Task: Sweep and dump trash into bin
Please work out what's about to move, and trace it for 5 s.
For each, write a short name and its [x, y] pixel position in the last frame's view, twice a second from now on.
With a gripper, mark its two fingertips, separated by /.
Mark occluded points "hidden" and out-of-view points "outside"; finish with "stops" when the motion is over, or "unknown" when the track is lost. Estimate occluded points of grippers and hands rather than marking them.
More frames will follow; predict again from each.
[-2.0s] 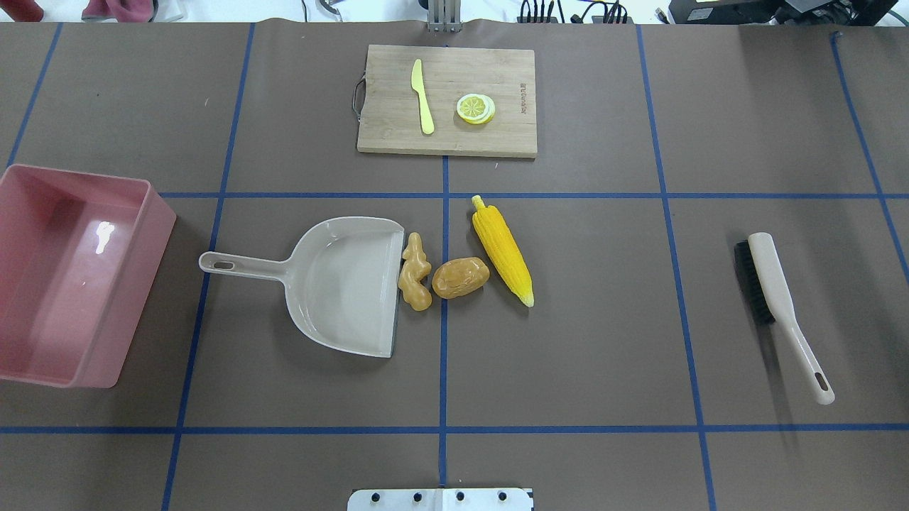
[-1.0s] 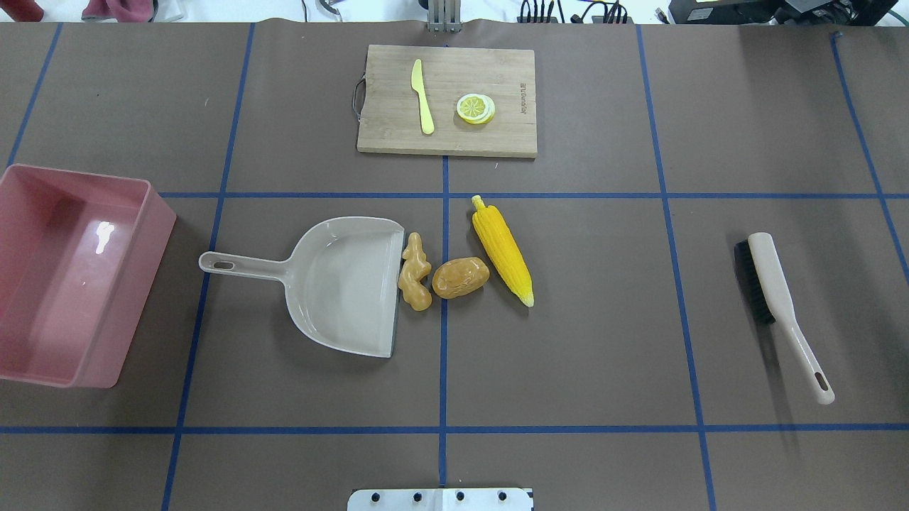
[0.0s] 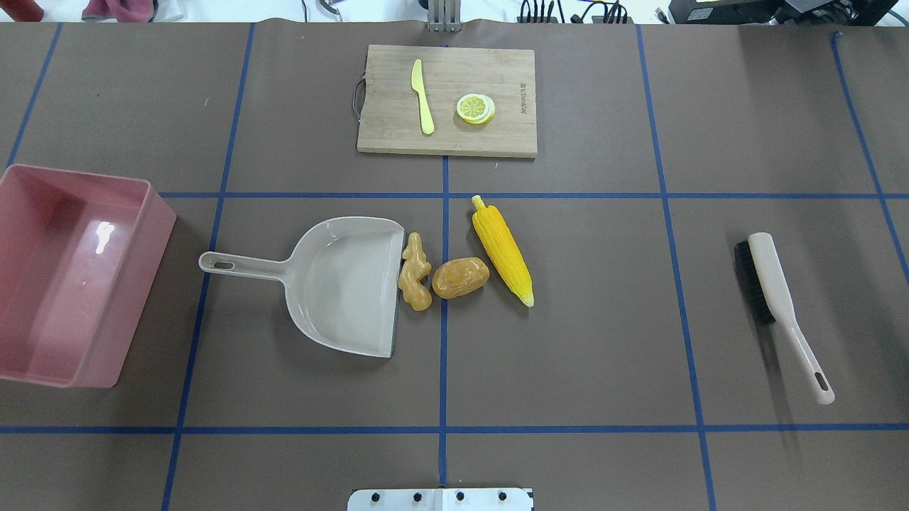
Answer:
robot's left gripper: outside outside outside outside outside outside outside outside [66, 182]/[64, 240] [130, 206]/[119, 266] [177, 202]/[165, 260]
robot's right gripper: outside outside outside outside outside [863, 188]/outside [796, 223]/[855, 218] [773, 293]/[827, 286] [752, 332]/[807, 326] [771, 349]/[827, 343] [771, 356]/[827, 350]

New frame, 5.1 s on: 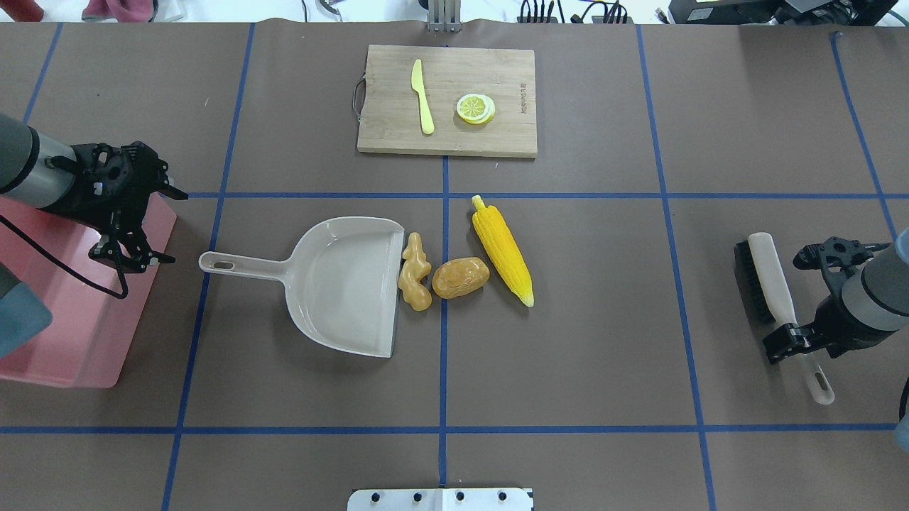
white brush with black bristles: [777, 304] [776, 304] [774, 301] [775, 281] [718, 243] [684, 247] [662, 248] [633, 265] [586, 271] [542, 274] [497, 277]
yellow corn cob: [503, 251] [503, 251] [503, 251] [503, 251] [503, 251] [503, 251] [503, 251] [503, 251] [503, 251] [500, 251] [470, 257]
brown potato: [460, 277] [460, 277] [460, 277] [460, 277] [460, 277] [460, 277] [460, 277] [460, 277] [460, 277] [460, 277] [436, 290]
robot's left gripper: [183, 201]/[170, 259] [199, 216]/[186, 272] [222, 237]/[209, 291] [233, 236]/[221, 289] [246, 230]/[234, 282] [248, 232]/[236, 283] stops
robot's right gripper: [771, 358]/[826, 352] [774, 365]/[815, 361] [783, 365]/[799, 363] [783, 348]/[800, 347] [721, 308]/[738, 306] [692, 313]/[709, 309] [673, 312]/[691, 307] [648, 328]/[665, 323] [606, 327]/[622, 321] [563, 326]/[578, 320] [513, 341]/[528, 336]

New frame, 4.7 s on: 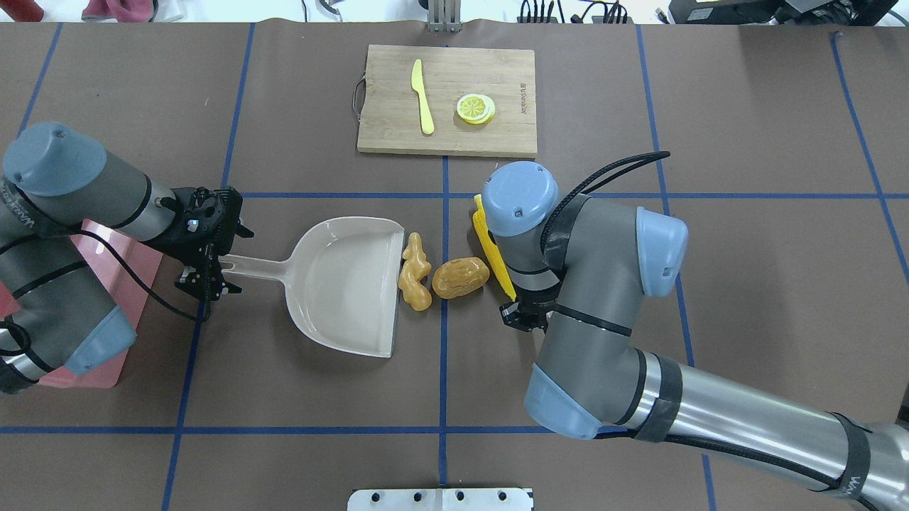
white brush with black bristles: [527, 275] [482, 278] [445, 278] [432, 270] [436, 276] [429, 291] [412, 299] [394, 305] [404, 300] [442, 286] [532, 272]
yellow corn cob: [498, 251] [456, 259] [420, 267] [408, 269] [409, 270] [401, 271] [385, 274] [368, 278] [366, 280] [369, 280] [373, 269]
tan ginger root: [415, 273] [394, 274] [377, 275] [369, 275] [368, 275] [365, 272] [352, 265] [337, 257] [334, 254] [336, 254] [339, 244]
brown potato: [460, 277] [424, 297] [397, 315] [393, 320] [391, 322] [383, 325] [361, 319] [337, 308] [331, 305] [332, 305] [337, 296]
robot's left gripper: [249, 238]/[238, 289] [248, 239]/[236, 289] [247, 240]/[235, 290] [245, 240]/[234, 290] [245, 241]/[233, 291] [245, 241]/[233, 291] [243, 245]/[233, 290] [243, 261]/[238, 279] [245, 261]/[241, 279] [246, 260]/[242, 278] [253, 255]/[249, 274]
robot's right gripper: [547, 332]/[562, 326] [495, 343]/[510, 338] [457, 337]/[473, 333] [432, 326]/[448, 323] [435, 334]/[451, 332] [431, 350]/[447, 349] [403, 375]/[419, 374] [380, 374]/[396, 375] [389, 370]/[405, 371] [423, 350]/[440, 353] [517, 336]/[534, 340]

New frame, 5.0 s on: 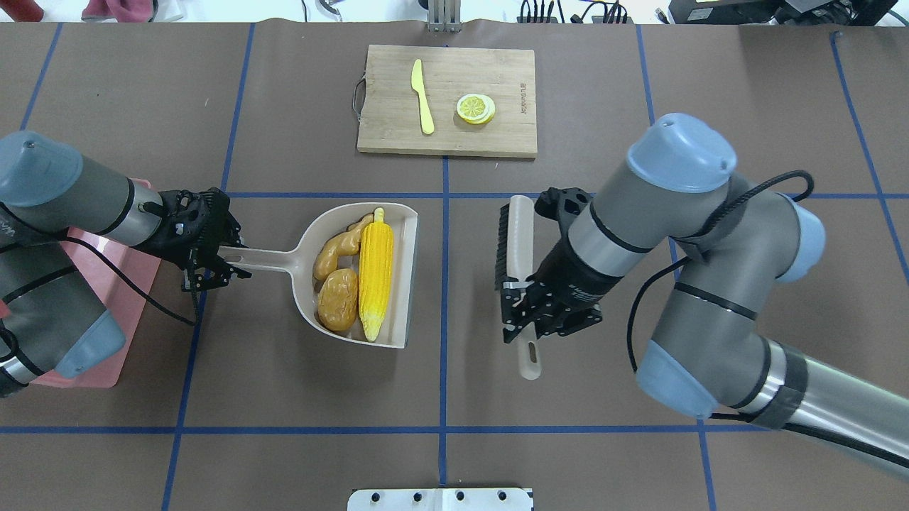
white dustpan: [339, 273] [316, 229] [218, 182] [63, 177] [5, 226] [0, 247] [0, 265] [0, 277] [0, 270] [0, 218] [156, 244]
white brush with black bristles: [520, 274] [662, 250] [773, 282] [788, 305] [786, 316] [779, 320] stops
yellow corn cob: [375, 273] [355, 228] [255, 178] [99, 169] [11, 220] [2, 242] [16, 257] [114, 251] stops
tan ginger root: [341, 247] [318, 208] [212, 165] [57, 170] [4, 223] [0, 242] [6, 255] [41, 255] [67, 305] stops
brown potato: [338, 299] [320, 261] [223, 218] [76, 215] [6, 259] [0, 276] [8, 289] [60, 295] [72, 343] stops
robot's left gripper: [252, 255]/[248, 274] [235, 235]/[233, 254] [119, 207]/[121, 228] outside outside outside outside outside outside outside [33, 218]/[25, 241]
robot's right gripper: [507, 338]/[524, 342] [658, 311]/[673, 313] [778, 348]/[793, 347] [801, 369]/[816, 368] [801, 379]/[816, 377] [788, 385]/[804, 382] [775, 384]/[817, 377] [757, 330]/[811, 323] [826, 226]/[885, 222] outside outside

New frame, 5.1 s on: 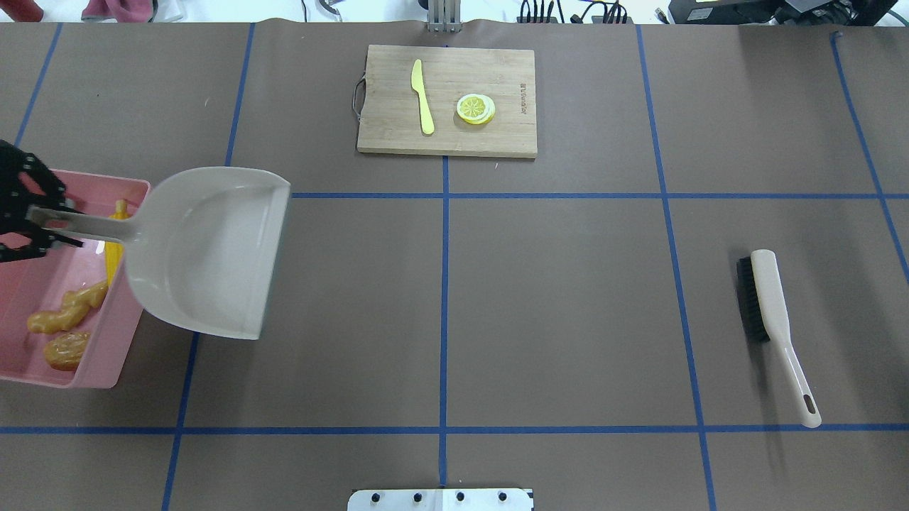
white dustpan: [190, 250] [323, 273] [352, 264] [359, 263] [355, 268] [357, 278] [357, 286] stops
robot's left gripper: [83, 221]/[76, 243] [236, 245]/[230, 264] [272, 258]/[268, 277] [268, 249]/[266, 268] [268, 253]/[265, 272] [270, 260]/[267, 279] [270, 268]/[267, 287] [272, 265]/[266, 296] [248, 252]/[235, 308] [140, 202]/[137, 262] outside

